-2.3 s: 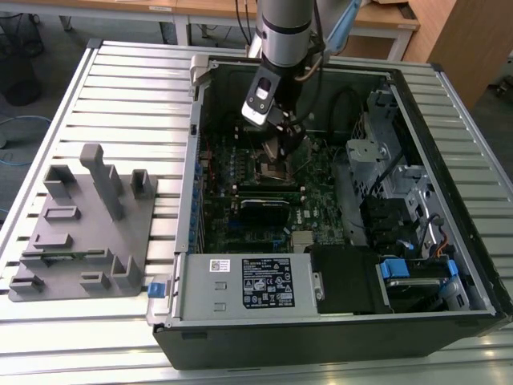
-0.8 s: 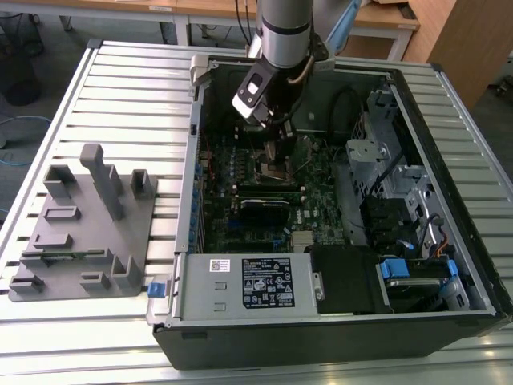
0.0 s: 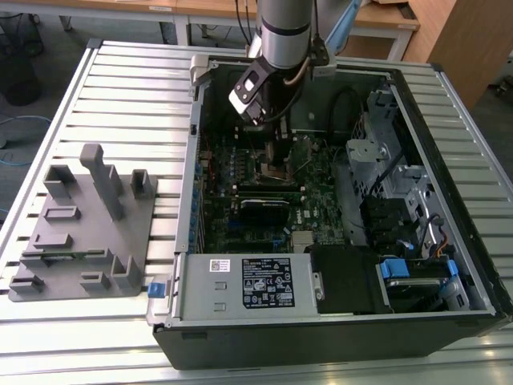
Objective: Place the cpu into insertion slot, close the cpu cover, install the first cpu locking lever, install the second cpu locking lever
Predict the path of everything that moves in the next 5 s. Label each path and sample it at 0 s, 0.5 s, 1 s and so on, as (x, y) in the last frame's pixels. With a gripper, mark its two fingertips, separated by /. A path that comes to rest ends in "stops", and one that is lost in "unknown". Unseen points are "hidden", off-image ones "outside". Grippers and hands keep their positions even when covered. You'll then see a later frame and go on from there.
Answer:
silver CPU chip: (276, 150) (276, 150) (276, 150) (275, 152) (274, 156) (274, 157) (274, 159) (274, 160) stops
black robot gripper: (273, 142)/(277, 164) (274, 142)/(277, 164) (274, 142)/(277, 165) (274, 144)/(276, 166) (273, 148)/(276, 168) (273, 149)/(275, 169) (273, 151)/(275, 171) (273, 152)/(275, 172) stops

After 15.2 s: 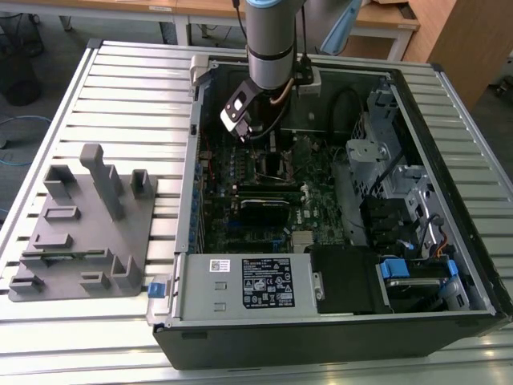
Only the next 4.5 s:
black robot gripper: (273, 155)/(272, 176) (273, 152)/(272, 174) (273, 150)/(273, 172) (273, 150)/(271, 172) (272, 150)/(270, 172) (272, 150)/(270, 172) (272, 150)/(270, 172) (272, 151)/(270, 171) (271, 154)/(270, 168) (271, 158)/(270, 164)

